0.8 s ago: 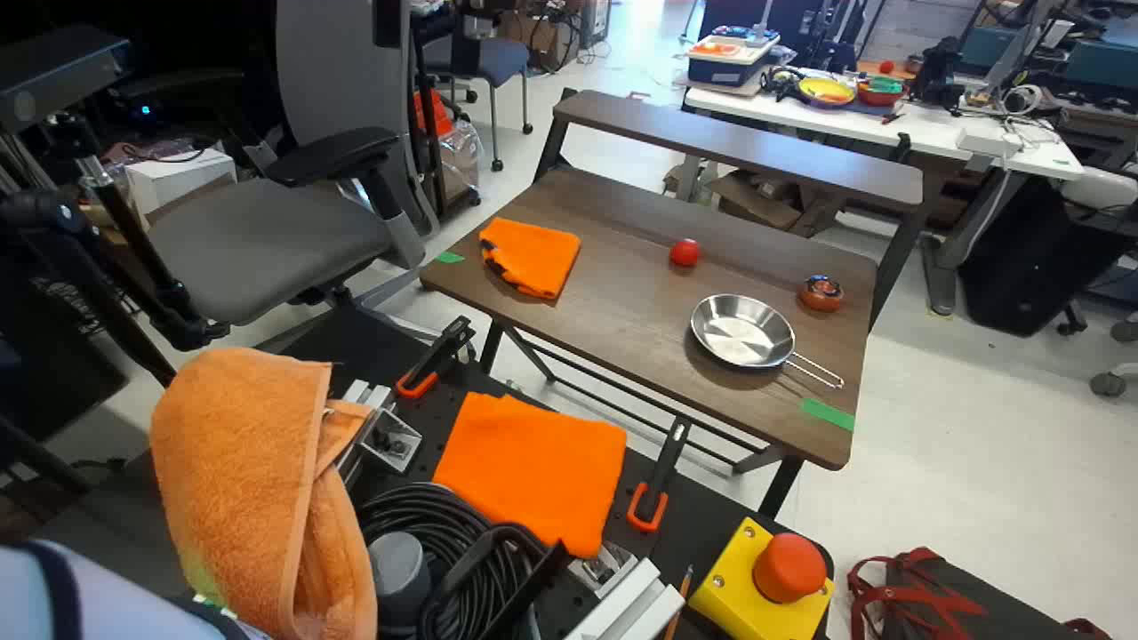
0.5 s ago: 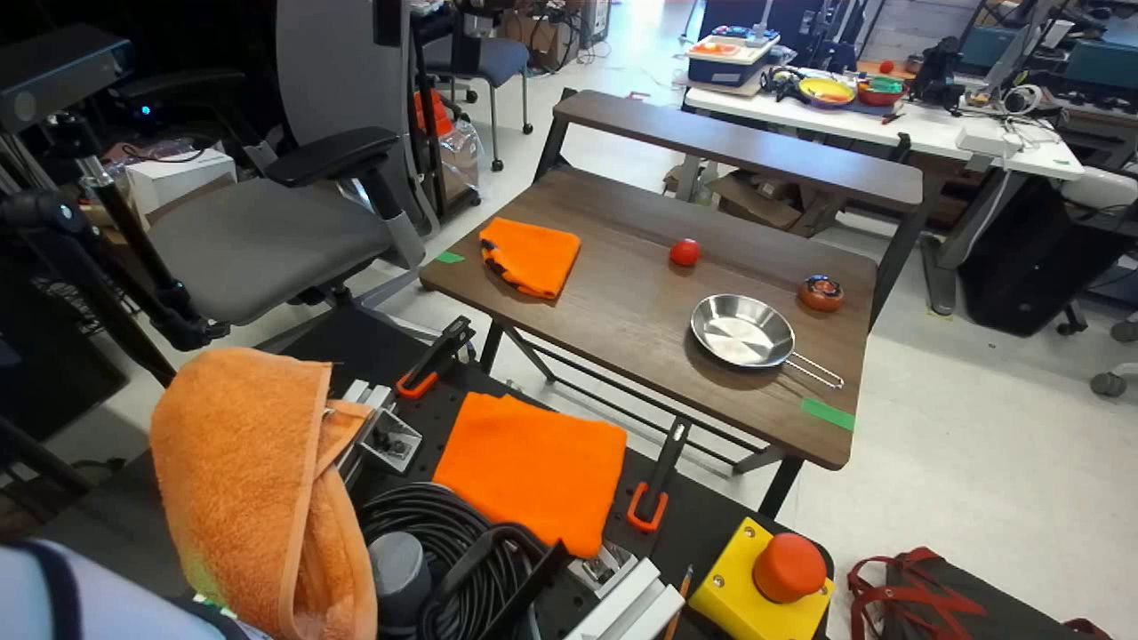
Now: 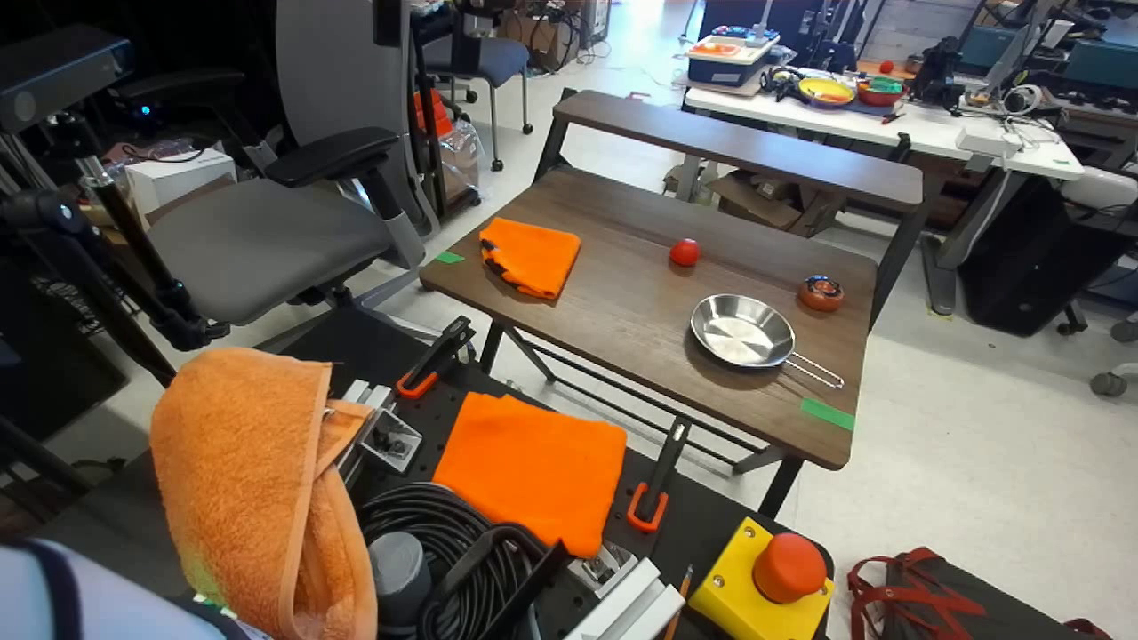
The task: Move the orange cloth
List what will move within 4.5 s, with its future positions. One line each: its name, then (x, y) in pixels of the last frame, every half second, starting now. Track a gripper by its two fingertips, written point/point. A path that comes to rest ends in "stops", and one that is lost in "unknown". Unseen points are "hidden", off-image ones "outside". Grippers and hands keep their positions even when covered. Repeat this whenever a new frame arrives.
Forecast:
folded orange cloth: (530, 256) (530, 256) (530, 256) (530, 256) (531, 256) (537, 256) (543, 256) (581, 262) (624, 274) (638, 279)
gripper: (466, 72)/(394, 47) (473, 95)/(414, 69) (521, 134)/(473, 114) (553, 185)/(509, 170) (552, 231)/(513, 220) (560, 245)/(524, 236) (555, 262)/(523, 254) (610, 258)/(580, 251) (673, 271)/(647, 268) (653, 256)/(627, 257)

